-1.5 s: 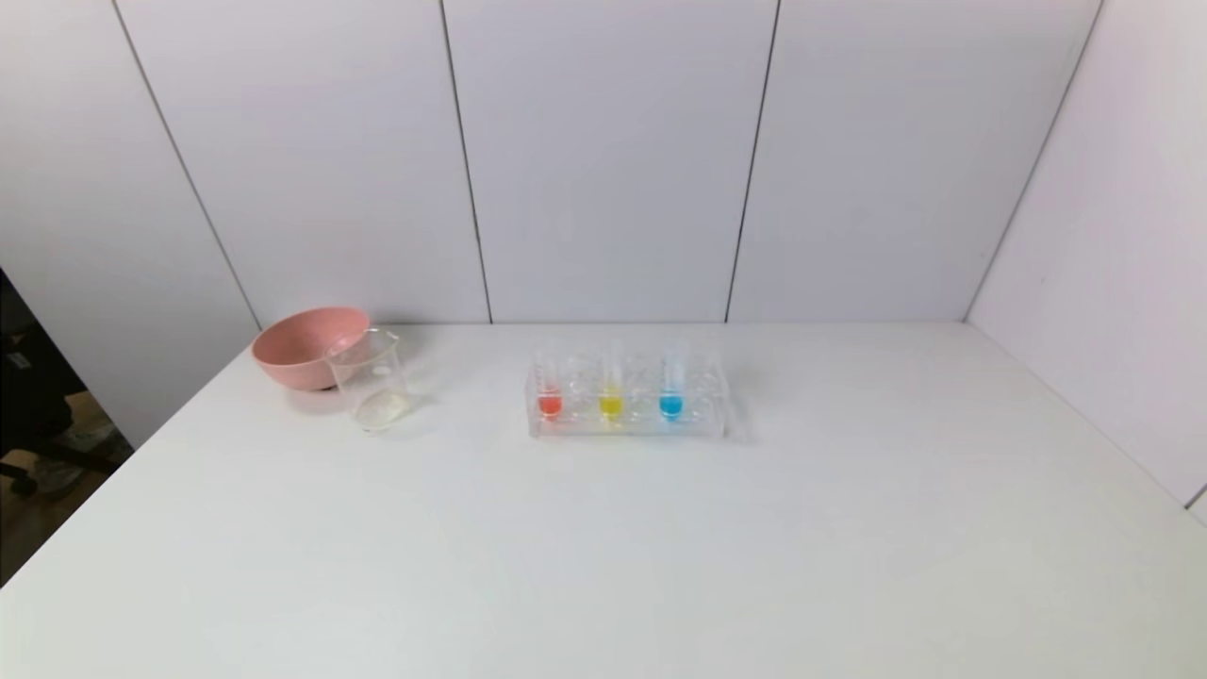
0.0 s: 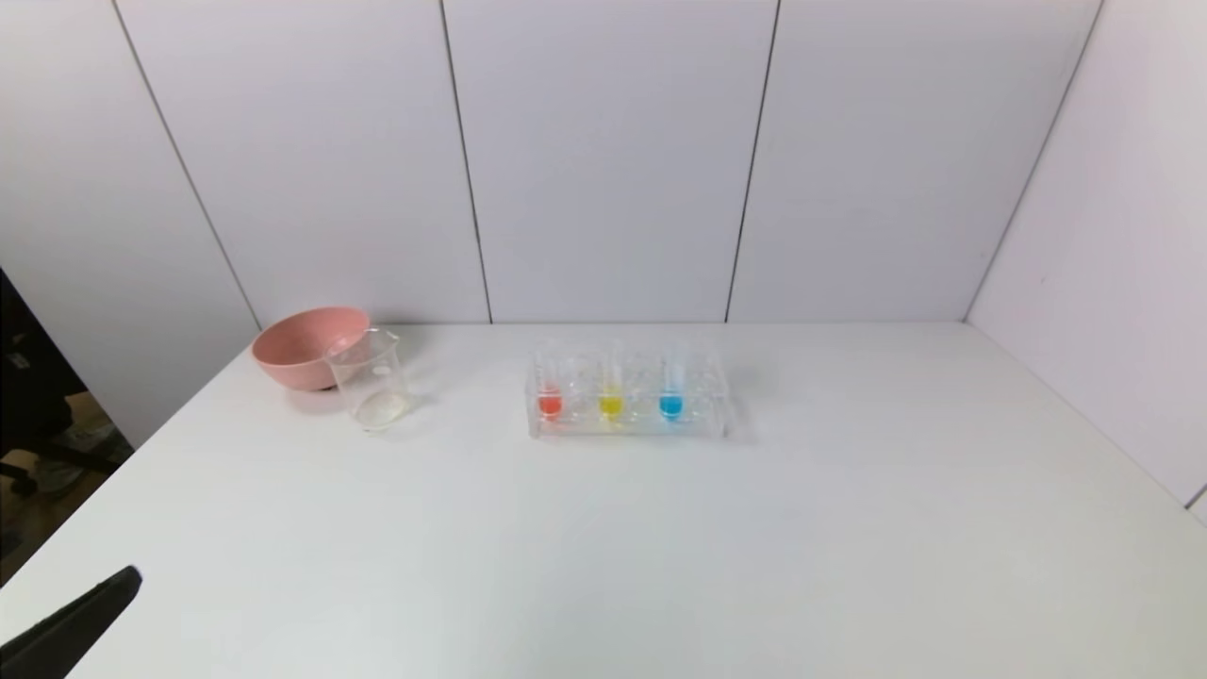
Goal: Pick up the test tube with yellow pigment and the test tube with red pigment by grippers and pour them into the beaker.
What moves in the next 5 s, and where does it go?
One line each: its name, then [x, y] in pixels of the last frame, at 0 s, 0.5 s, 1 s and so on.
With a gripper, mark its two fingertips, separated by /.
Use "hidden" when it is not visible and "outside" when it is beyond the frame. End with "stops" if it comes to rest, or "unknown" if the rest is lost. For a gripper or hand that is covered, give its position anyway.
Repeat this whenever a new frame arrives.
test tube with red pigment: [547, 383] [547, 383] [547, 383] hidden hidden hidden hidden hidden hidden [432, 320] [207, 341]
robot's left gripper: [35, 522]/[141, 548] [296, 413]/[381, 434] [411, 380]/[502, 383] [470, 368]/[556, 366] [497, 371]/[578, 370] [503, 358]/[582, 361] [528, 359]/[561, 360] [535, 343]/[554, 344] [524, 276]/[545, 278] [407, 293]/[427, 295] [189, 319]/[206, 318]

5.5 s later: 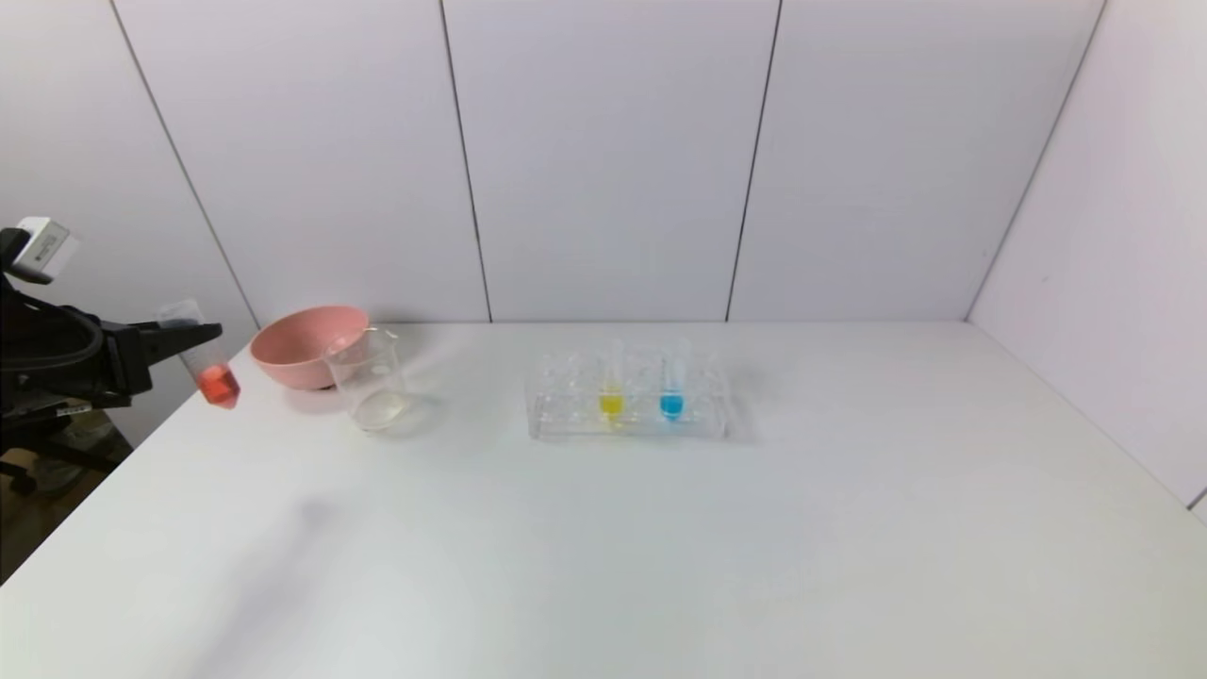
test tube with red pigment: [200, 355] [265, 362] [284, 370] [263, 345] [280, 344] [289, 347] [281, 342] stops
robot's left gripper: [196, 326]/[210, 328] [268, 334]/[281, 337] [287, 343]/[298, 350] [268, 318]/[281, 327] [293, 313]/[304, 323] [303, 326]/[311, 339] [298, 319]/[305, 334] [289, 318]/[295, 334] [282, 318]/[287, 336] [288, 316]/[292, 334] [297, 317]/[299, 336]

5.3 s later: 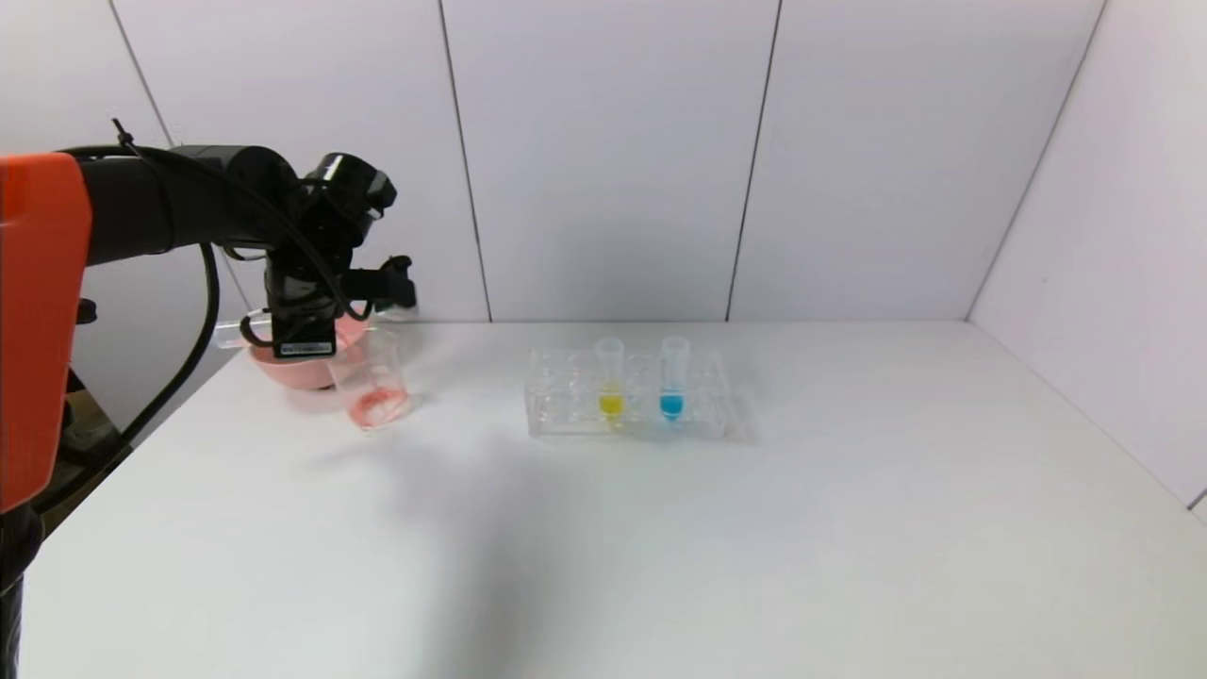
test tube with red pigment: [279, 334] [275, 335] [276, 335] [303, 314] [298, 250] [277, 246] [260, 275] [274, 294] [289, 315] [304, 336] [317, 355]
robot's left gripper: [295, 317]/[297, 335] [297, 318]/[297, 337] [300, 315]/[301, 334] [336, 289]/[348, 304] [285, 206]/[307, 208] [257, 225]/[279, 223] [249, 249]/[269, 245] [265, 271]/[283, 267] [278, 286]/[298, 282] [254, 285]/[317, 272] [251, 280]/[331, 269]

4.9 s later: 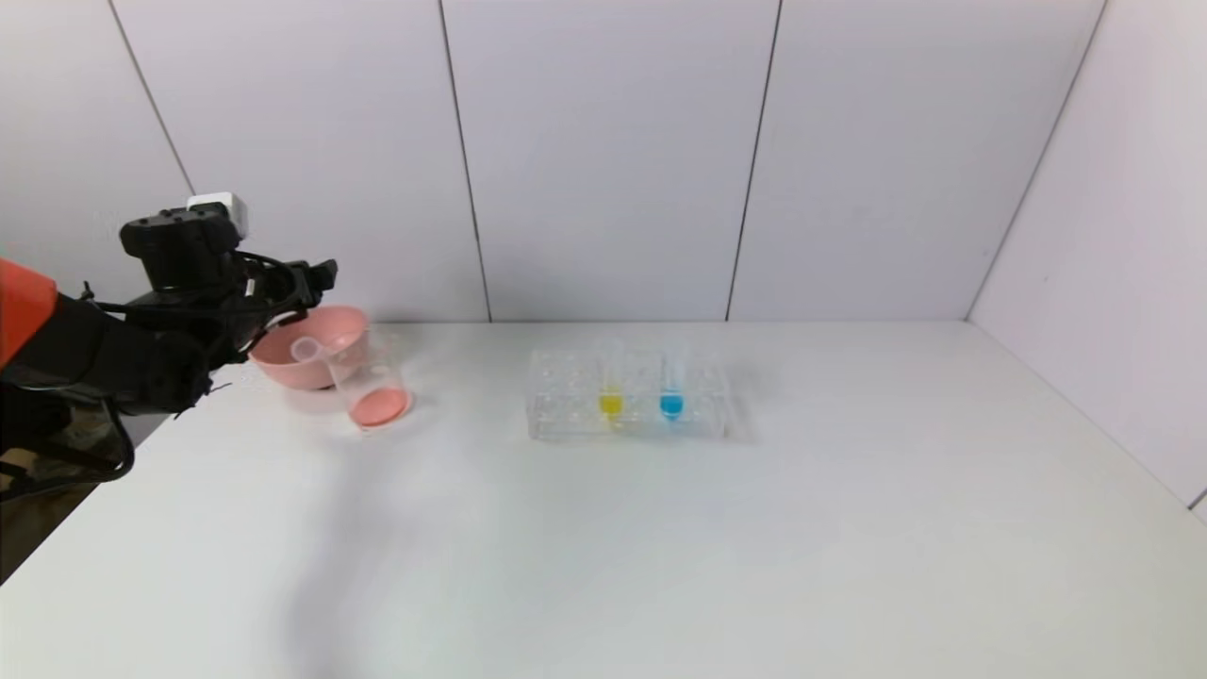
robot's left gripper: [245, 277]/[325, 265] [330, 328]/[390, 340] [487, 404]/[569, 456] [523, 398]/[623, 409] [569, 386]/[660, 388] [567, 369]/[649, 369] [568, 367]/[648, 367] [591, 362]/[630, 362] [603, 357]/[621, 357] [607, 314]/[625, 315] [597, 279]/[617, 280]

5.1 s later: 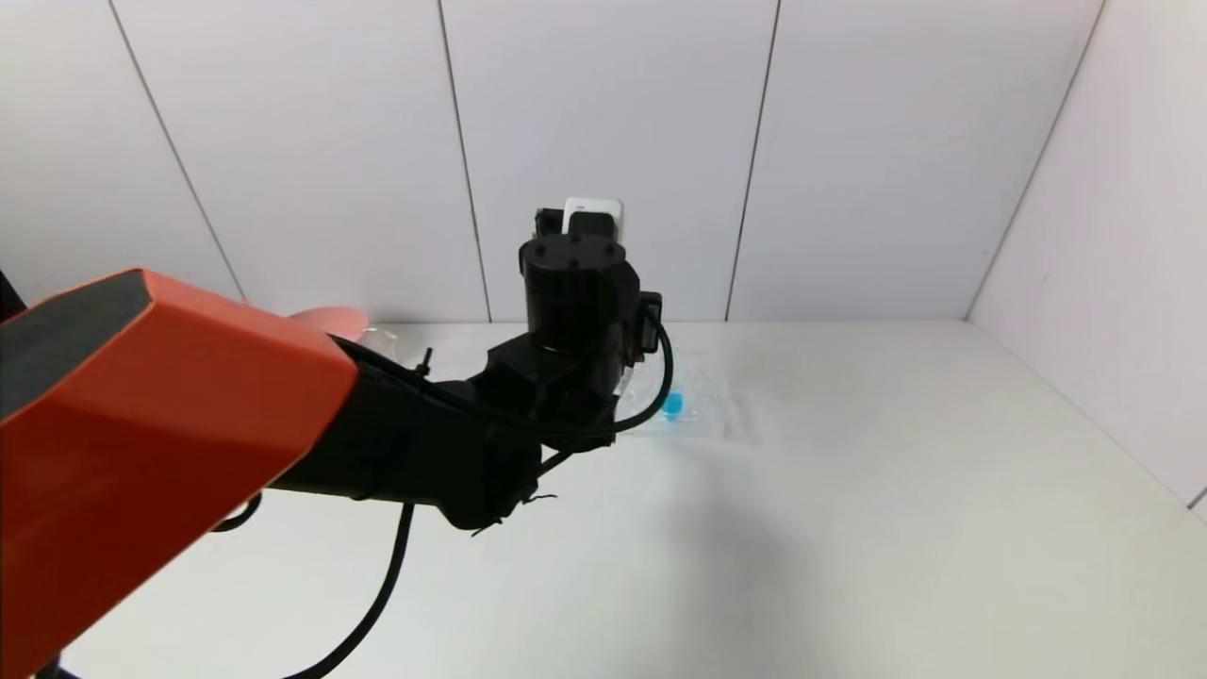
test tube with yellow pigment: hidden [505, 312] [325, 327] [253, 335] [255, 333] [258, 332] [260, 342] [272, 351] [284, 353] [284, 348] [272, 339]
robot's left gripper: [597, 277]/[617, 278] [495, 277]/[515, 282] [294, 295]/[308, 298] [206, 304]/[218, 307] [235, 320]/[245, 324] [256, 300]/[266, 306] [262, 313]/[271, 322] [280, 324]/[289, 335] [296, 327]/[304, 340] [306, 325]/[313, 339] [292, 313]/[298, 329]

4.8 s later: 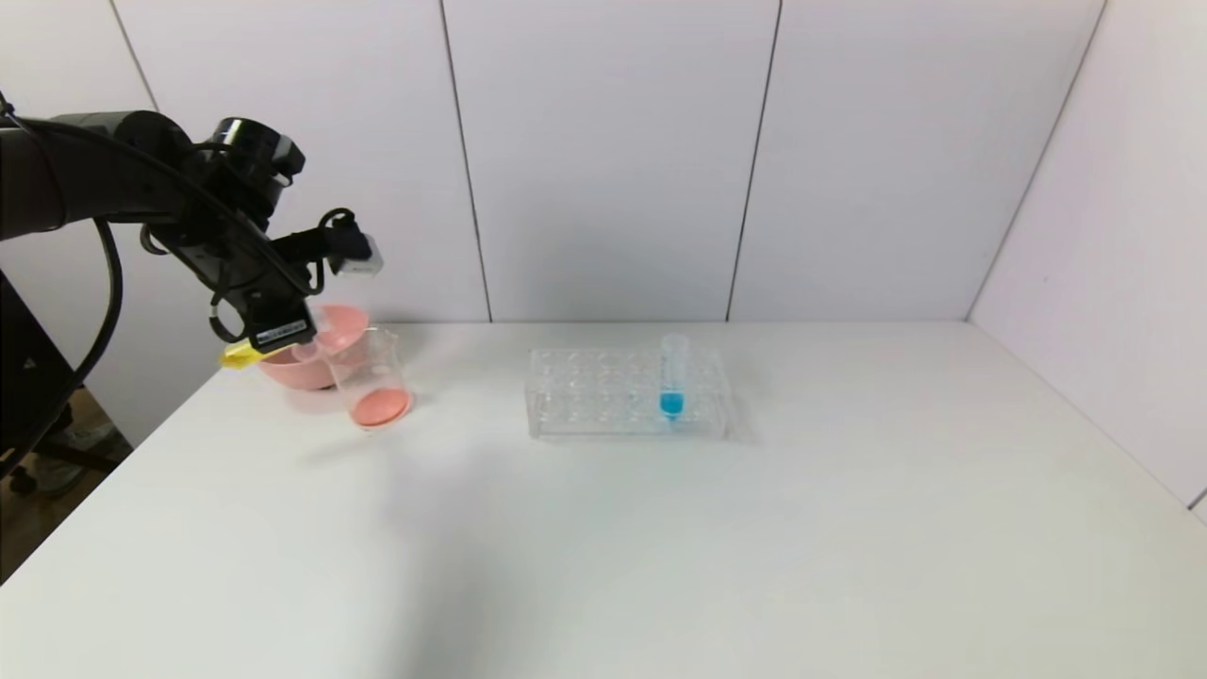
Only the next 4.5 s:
test tube with yellow pigment: [275, 341] [266, 338] [261, 337] [263, 332] [268, 326] [280, 316] [308, 286] [320, 253] [286, 270] [252, 286]
robot's left gripper: [298, 316]/[304, 331] [287, 312]/[293, 328] [282, 314]/[286, 330] [284, 313]/[288, 330] [286, 307]/[288, 325] [296, 302]/[296, 320] [342, 263]/[351, 279] [313, 208]/[333, 212] [261, 246]/[283, 244] [209, 257]/[231, 253]

